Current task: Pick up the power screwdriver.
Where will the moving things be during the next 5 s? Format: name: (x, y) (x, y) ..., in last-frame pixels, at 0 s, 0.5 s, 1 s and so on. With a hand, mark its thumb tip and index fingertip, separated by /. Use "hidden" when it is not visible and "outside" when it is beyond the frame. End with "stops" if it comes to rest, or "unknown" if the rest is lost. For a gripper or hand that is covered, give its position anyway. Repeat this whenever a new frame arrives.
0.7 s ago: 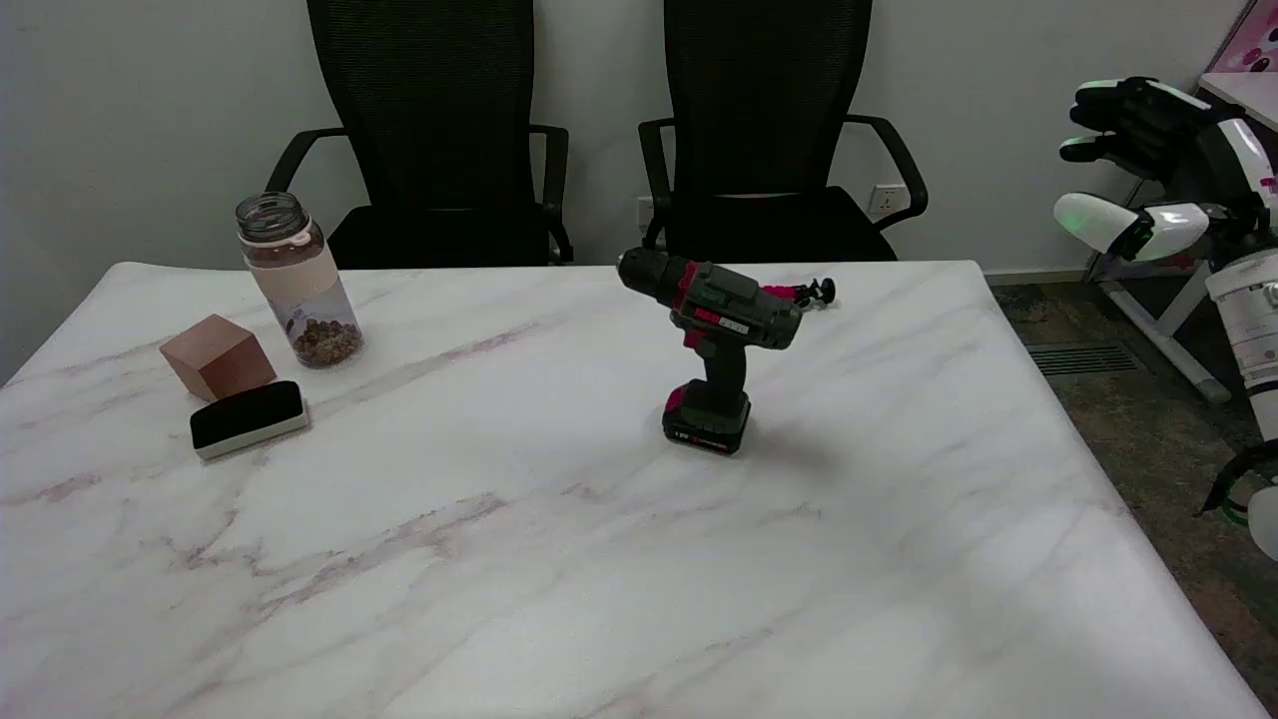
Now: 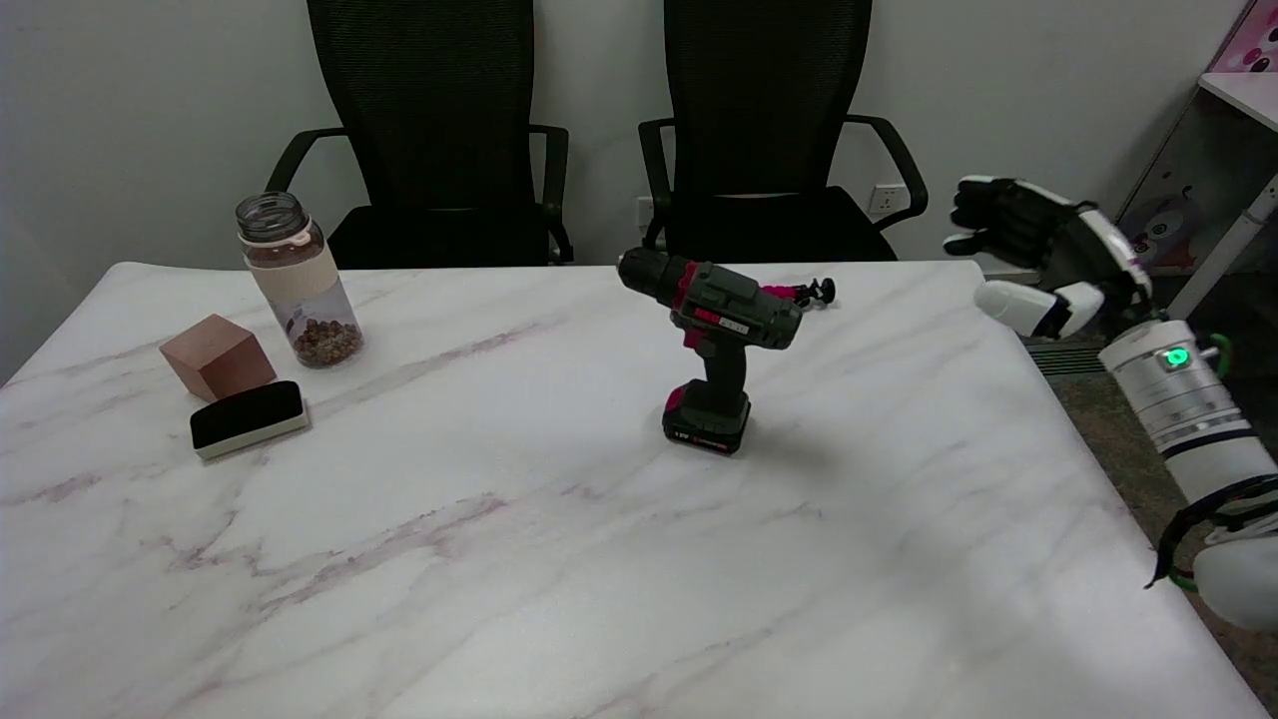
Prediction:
five-fingered robot hand: (978, 296)/(961, 186) (912, 328)/(888, 223) (846, 360)/(815, 260) (791, 379)/(756, 288) (757, 377)/(724, 300) (733, 371)/(702, 307) (710, 363)/(686, 329) (687, 347)/(684, 330) (678, 340)/(683, 323) (667, 335)/(678, 317) (652, 320)/(668, 301)

